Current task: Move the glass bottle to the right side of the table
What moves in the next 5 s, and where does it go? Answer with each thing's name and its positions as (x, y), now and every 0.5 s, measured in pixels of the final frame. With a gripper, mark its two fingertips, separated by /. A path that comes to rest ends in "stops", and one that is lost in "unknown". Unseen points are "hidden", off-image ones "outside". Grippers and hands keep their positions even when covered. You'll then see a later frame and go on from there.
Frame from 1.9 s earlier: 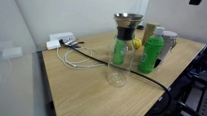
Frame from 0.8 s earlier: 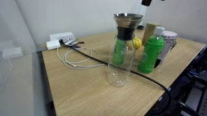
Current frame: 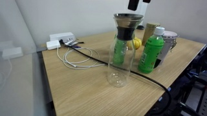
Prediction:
glass carafe bottle with metal top: (123, 51) (123, 51) (123, 51) (123, 51) (124, 50) (125, 49) (126, 48) (125, 49) (124, 46) (120, 33) (117, 22)
black robot gripper: (132, 10)/(146, 3) (125, 19)/(144, 14) (125, 21)/(145, 17) (127, 23)/(145, 20) (131, 25)/(142, 25) (133, 27)/(139, 28) (130, 26)/(134, 27) (130, 27)/(134, 28) (128, 23)/(132, 24) (125, 7)/(130, 7) outside

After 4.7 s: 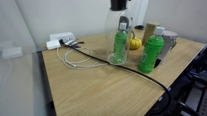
glass carafe bottle with metal top: (118, 28) (117, 19) (116, 11) (116, 3) (119, 1) hidden hidden hidden hidden (191, 3) (191, 7)

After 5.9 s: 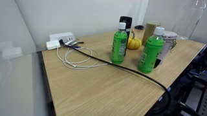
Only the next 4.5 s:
glass carafe bottle with metal top: (191, 14) (190, 20) (183, 25) (178, 30) (179, 32) stops
black robot gripper: outside (200, 0)/(204, 2) (192, 8)/(196, 9) (186, 15)/(190, 16) (185, 15)/(191, 18) (184, 15)/(192, 20) (182, 13)/(197, 19) (183, 8)/(201, 16) (188, 1)/(203, 9) (190, 0)/(205, 5)

